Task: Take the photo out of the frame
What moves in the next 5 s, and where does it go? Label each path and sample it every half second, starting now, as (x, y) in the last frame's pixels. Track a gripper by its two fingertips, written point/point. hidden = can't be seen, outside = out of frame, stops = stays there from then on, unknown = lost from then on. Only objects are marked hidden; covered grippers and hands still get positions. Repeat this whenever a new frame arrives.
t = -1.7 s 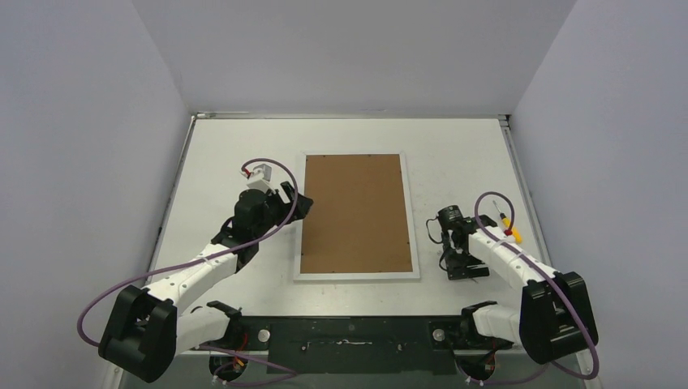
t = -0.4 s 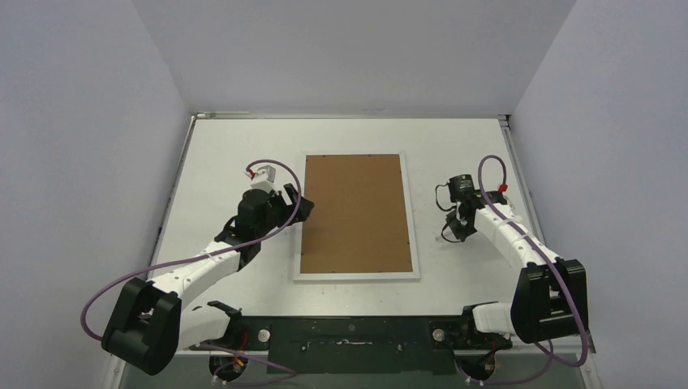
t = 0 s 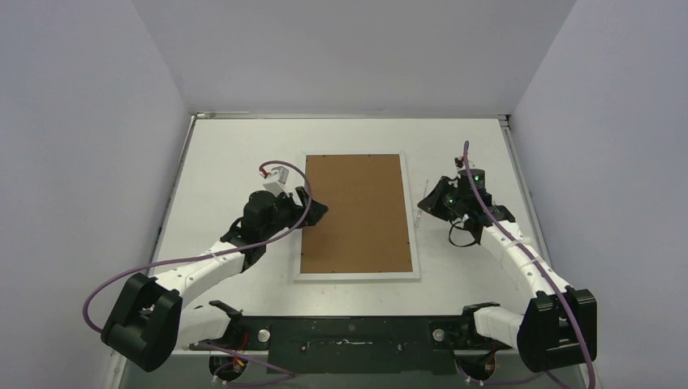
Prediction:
clear-handled screwdriver: (421, 205) (375, 219) (359, 230) (353, 240) (350, 241) (348, 240) (347, 238) (345, 233) (339, 217) (338, 210) (340, 210)
robot's left gripper: (309, 209)/(327, 207) (331, 207)/(345, 206) (331, 206)/(341, 206) (335, 206)/(341, 208) (342, 212)/(343, 212) (339, 212)/(343, 212) (342, 214)/(343, 214) (335, 209)/(335, 208) (317, 200)/(317, 199) (311, 195)/(311, 194) (314, 196)/(314, 195)
robot's right gripper: (420, 205)/(424, 206) (366, 222)/(368, 220) (353, 233)/(354, 231) (349, 238)/(349, 236) (347, 239)/(347, 237) (345, 239)/(345, 237) (344, 237)/(344, 235) (339, 229)/(347, 217) (329, 228)/(346, 209) (335, 216)/(347, 206) (332, 210)/(337, 206)

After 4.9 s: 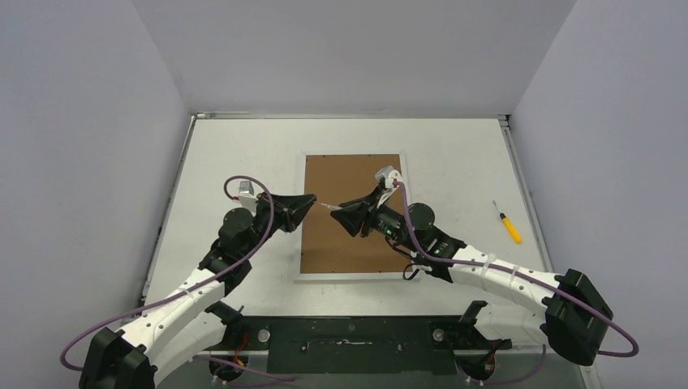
clear-handled screwdriver: (340, 210) (340, 211) (346, 222) (335, 232) (328, 243) (337, 258) (334, 257) (332, 256) (331, 256) stops
robot's left gripper: (314, 196)/(314, 195) (303, 207)/(306, 184) (283, 222)/(302, 207) (280, 232)/(301, 219) (278, 244)/(297, 233) (284, 245)/(298, 239) (286, 246)/(299, 241) (289, 241)/(300, 239) (291, 238)/(302, 237) (294, 247)/(302, 246) (295, 247)/(303, 245)
robot's right gripper: (332, 211)/(339, 205) (336, 212)/(340, 209) (349, 224)/(353, 221) (344, 225)/(348, 223) (326, 241)/(329, 238) (339, 256)/(342, 254) (336, 256)/(338, 254) stops

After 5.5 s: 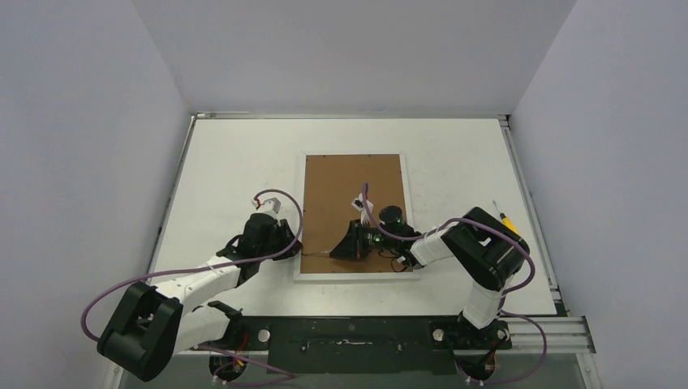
clear-handled screwdriver: (326, 253) (326, 253) (326, 253) (326, 253) (326, 253) (323, 247) (319, 241) (316, 236) (317, 241) (317, 244) (316, 247)
robot's right gripper: (331, 253)/(333, 252) (331, 253)/(333, 252) (330, 254)/(332, 253) (330, 253)/(332, 252) (329, 253)/(331, 252) (328, 252)/(330, 252) (317, 238)/(320, 237) (312, 235)/(316, 233) (312, 243)/(316, 240) stops

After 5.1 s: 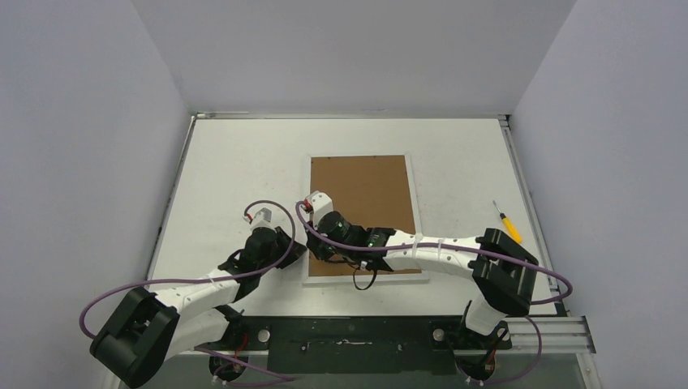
clear-handled screwdriver: (316, 247) (329, 254) (332, 254) (345, 240) (345, 239) (341, 241) (342, 251) (349, 259) stops
robot's left gripper: (303, 250)/(306, 248) (309, 255)/(311, 253) (309, 255)/(311, 253) (300, 251)/(312, 247) (308, 231)/(326, 240) (330, 238)/(339, 250) (340, 253)/(341, 255) (345, 262)/(346, 264) (347, 265)/(347, 267) (346, 266)/(347, 268) (337, 241)/(347, 265)
robot's right gripper: (307, 245)/(312, 242) (326, 254)/(330, 252) (326, 252)/(330, 249) (343, 237)/(347, 235) (344, 232)/(348, 230) (339, 240)/(343, 238) (340, 250)/(353, 244) (348, 258)/(360, 254) (349, 260)/(356, 259) (351, 262)/(354, 262) (353, 256)/(356, 256)

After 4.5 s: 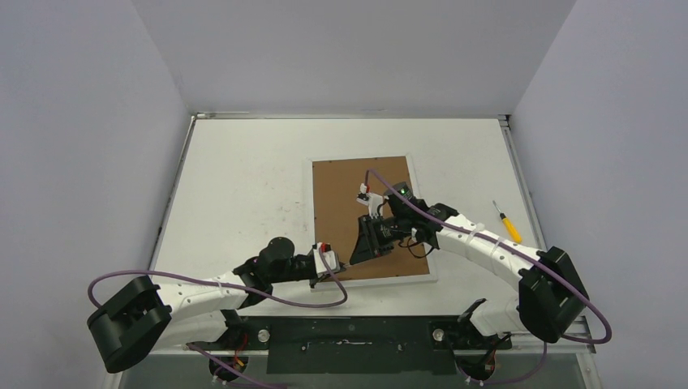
clear-handled screwdriver: (351, 262) (353, 258) (350, 257) (346, 258) (341, 257) (338, 257) (336, 255) (334, 254) (330, 253) (324, 249) (325, 241)
robot's left gripper: (346, 266)/(347, 268) (337, 242)/(347, 265) (296, 234)/(323, 238) (294, 250)/(306, 248) (297, 258)/(307, 256) (302, 260)/(309, 259) (307, 259)/(311, 258) (302, 261)/(316, 258) (307, 261)/(310, 261) (304, 267)/(309, 266) (305, 267)/(309, 266)
robot's right gripper: (350, 262)/(354, 261) (353, 256)/(356, 256) (351, 255)/(354, 255) (347, 256)/(350, 256) (342, 255)/(345, 254) (340, 254)/(342, 254) (335, 253)/(338, 253) (333, 252)/(337, 252) (331, 250)/(334, 249) (326, 249)/(330, 248) (322, 244)/(326, 243)

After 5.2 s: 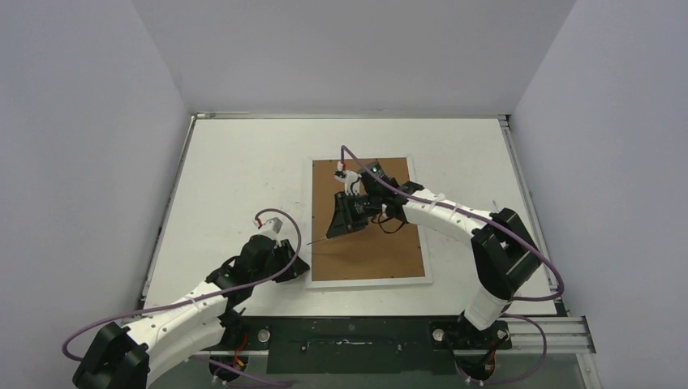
white picture frame with brown backing: (367, 222) (367, 222) (367, 222) (369, 223) (376, 232) stops
clear-handled screwdriver: (327, 237) (343, 224) (358, 217) (363, 217) (366, 226) (361, 227) (350, 224) (346, 226) stops
robot's left gripper: (302, 267)/(308, 266) (289, 244)/(305, 238) (300, 220)/(314, 218) (308, 224)/(313, 224) (315, 237)/(320, 237) (315, 235)/(321, 236) (305, 227)/(317, 226) (305, 225)/(315, 224) stops
robot's right gripper: (328, 235)/(332, 234) (345, 220)/(348, 220) (358, 215)/(361, 215) (363, 214)/(366, 214) (367, 225)/(370, 225) (358, 223)/(362, 223) (351, 222)/(354, 222) (351, 225)/(353, 225) stops

